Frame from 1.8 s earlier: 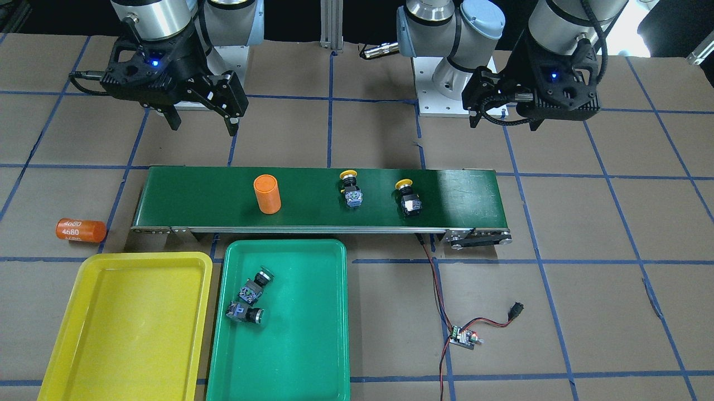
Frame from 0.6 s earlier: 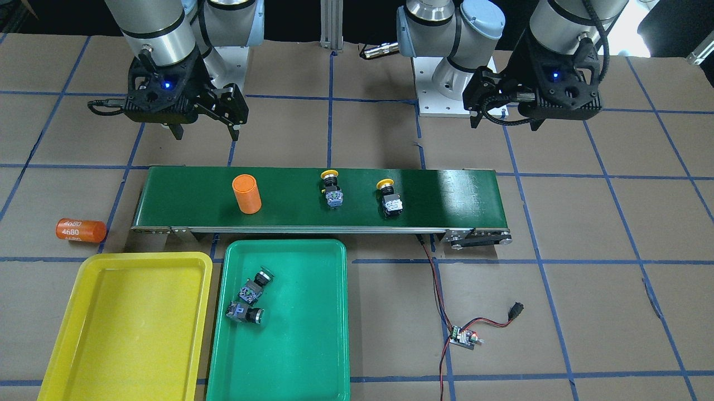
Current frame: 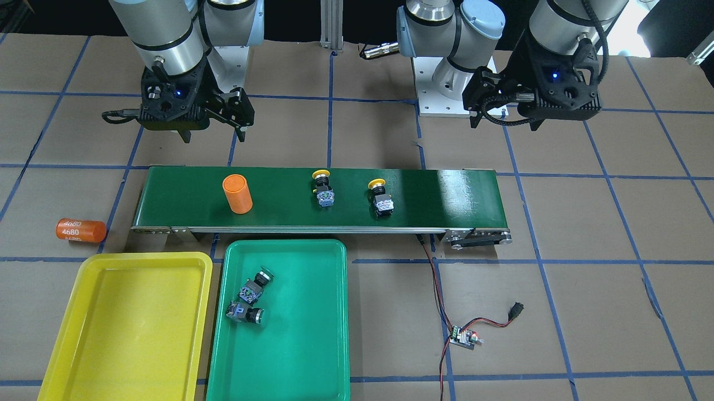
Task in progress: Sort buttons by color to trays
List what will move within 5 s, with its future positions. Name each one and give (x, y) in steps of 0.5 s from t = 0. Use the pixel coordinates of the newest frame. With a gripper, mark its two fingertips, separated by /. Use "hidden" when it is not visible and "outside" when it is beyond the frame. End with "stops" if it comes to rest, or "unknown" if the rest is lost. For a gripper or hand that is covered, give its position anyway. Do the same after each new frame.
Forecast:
plain orange cylinder: (238, 194) (229, 194) (221, 194) (212, 194) (203, 194) (195, 194) (187, 194) (179, 194) (171, 193) (163, 193) (155, 193)
yellow-capped push button: (324, 189) (316, 189) (308, 190) (300, 190) (292, 191) (286, 192) hidden hidden hidden (159, 305) (137, 315)
yellow-capped push button: (380, 197) (373, 197) (365, 197) (357, 197) (350, 197) (342, 197) (334, 197) (327, 197) (320, 197) (313, 197) (305, 197)
robot's right gripper: (240, 139)/(190, 139) (251, 142)/(202, 145) (274, 153)/(227, 159) (290, 170)/(245, 176) (303, 184)/(261, 188) (305, 187)/(265, 187) (297, 186)/(273, 185) (289, 189)/(275, 189) (242, 226)/(226, 224) (178, 295)/(160, 292) (131, 312)/(115, 309)

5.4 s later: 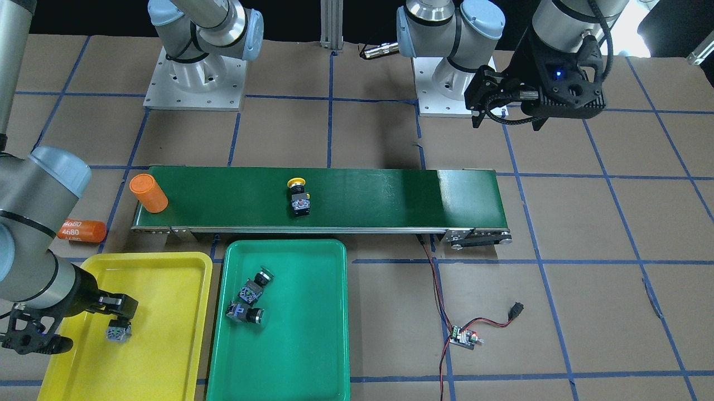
plain orange cylinder: (148, 193) (137, 194) (125, 196) (120, 195) (124, 190) (128, 184) hidden hidden hidden (128, 184) (128, 184)
yellow-capped push button: (299, 197) (292, 197) (286, 196) (279, 196) (270, 197) (262, 197) (235, 217) (206, 239) (181, 269) (158, 305) (157, 309)
robot's right gripper: (127, 314)/(99, 310) (148, 293)/(98, 290) (228, 216)/(176, 221) (271, 196)/(225, 202) (279, 196)/(236, 201) (282, 197)/(242, 201) (268, 199)/(250, 201) (250, 216)/(230, 217) (173, 284)/(153, 281) (165, 311)/(146, 307) (169, 313)/(136, 305)

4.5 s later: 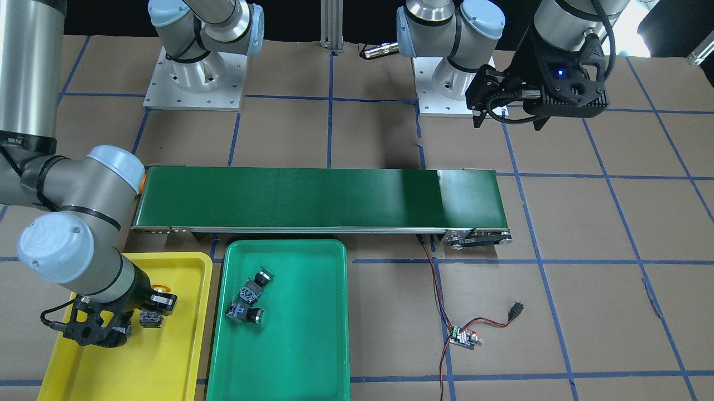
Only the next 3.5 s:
robot's right gripper: (165, 311)/(147, 307) (169, 311)/(134, 303) (166, 246)/(118, 236) (193, 131)/(139, 125) (207, 96)/(155, 90) (191, 99)/(140, 91) stops

